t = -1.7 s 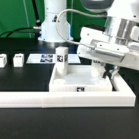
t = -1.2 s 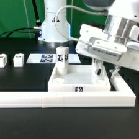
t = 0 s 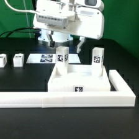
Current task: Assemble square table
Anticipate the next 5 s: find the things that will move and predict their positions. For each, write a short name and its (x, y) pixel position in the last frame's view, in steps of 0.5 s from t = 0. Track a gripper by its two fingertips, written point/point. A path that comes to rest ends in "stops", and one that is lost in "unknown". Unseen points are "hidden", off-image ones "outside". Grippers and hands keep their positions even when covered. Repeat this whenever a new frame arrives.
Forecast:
gripper: (74, 52)/(53, 47) (69, 57)/(52, 54) (43, 52)/(33, 49) (32, 53)/(29, 51) (24, 53)/(33, 53) (30, 60)/(45, 60) (26, 58)/(43, 59) (18, 56)/(38, 56) (16, 57)/(36, 58) (11, 56)/(31, 58) (4, 55)/(23, 56)

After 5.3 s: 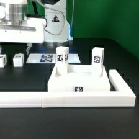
white table leg with tags: (19, 60) (19, 60) (19, 60) (20, 60) (22, 59) (24, 58) (28, 56) (32, 54) (34, 52) (25, 50) (31, 48)
gripper: (4, 54)/(23, 54) (9, 55)/(28, 54) (12, 57)/(30, 55) (12, 57)/(31, 56) (15, 60)/(26, 59) (18, 60)/(26, 59) (27, 55)/(35, 53) (28, 52)/(37, 51) (28, 51)/(37, 50) (21, 49)/(30, 48) (26, 46)/(36, 44)

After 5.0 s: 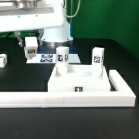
white table leg with tags: (31, 48) (44, 45) (56, 45) (74, 50) (71, 51) (83, 56) (91, 58) (92, 58) (95, 58) (96, 60) (97, 63)
gripper: (26, 46)/(36, 44) (38, 43)/(49, 41) (46, 42)/(57, 41) (68, 47)/(79, 46) (65, 48)/(75, 47) (77, 52)/(88, 50) (85, 55)/(96, 53) (84, 54)/(95, 53) (87, 55)/(99, 54) (91, 54)/(102, 53) (91, 57)/(103, 56)

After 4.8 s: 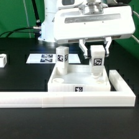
white table leg with tags: (97, 62) (98, 64) (100, 66) (102, 67) (102, 68) (103, 68) (103, 69) (104, 69) stops
gripper: (89, 56)/(101, 55) (91, 59)/(103, 58) (93, 61)/(105, 60) (95, 63)/(106, 62) (95, 63)/(106, 62) (97, 64)/(108, 63) (97, 65)/(107, 64) (98, 66)/(109, 65) (95, 61)/(117, 58) (92, 61)/(116, 58) (90, 64)/(114, 60)

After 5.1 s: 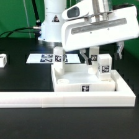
white square tabletop: (81, 78) (81, 78) (81, 78) (82, 78) (84, 79) (86, 78) stops
white table leg with tags: (105, 69) (105, 69) (105, 69) (105, 69) (106, 68) (107, 69) (108, 69) (109, 69) stops
gripper: (92, 64)/(116, 59) (92, 65)/(115, 59) (97, 62)/(122, 60) (94, 63)/(118, 61) (100, 63)/(112, 62) (101, 63)/(112, 63) (102, 63)/(112, 63) (105, 63)/(112, 64) (100, 63)/(120, 64) (98, 64)/(123, 63) (100, 64)/(123, 61)

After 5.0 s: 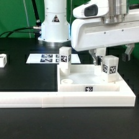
gripper: (100, 64)/(123, 61) (104, 64)/(117, 61) (104, 64)/(114, 62) (102, 63)/(114, 63) (103, 62)/(113, 63) (103, 62)/(114, 64) (98, 63)/(122, 64) (97, 64)/(122, 62) (97, 65)/(120, 62) (103, 65)/(112, 63) (102, 65)/(112, 63)

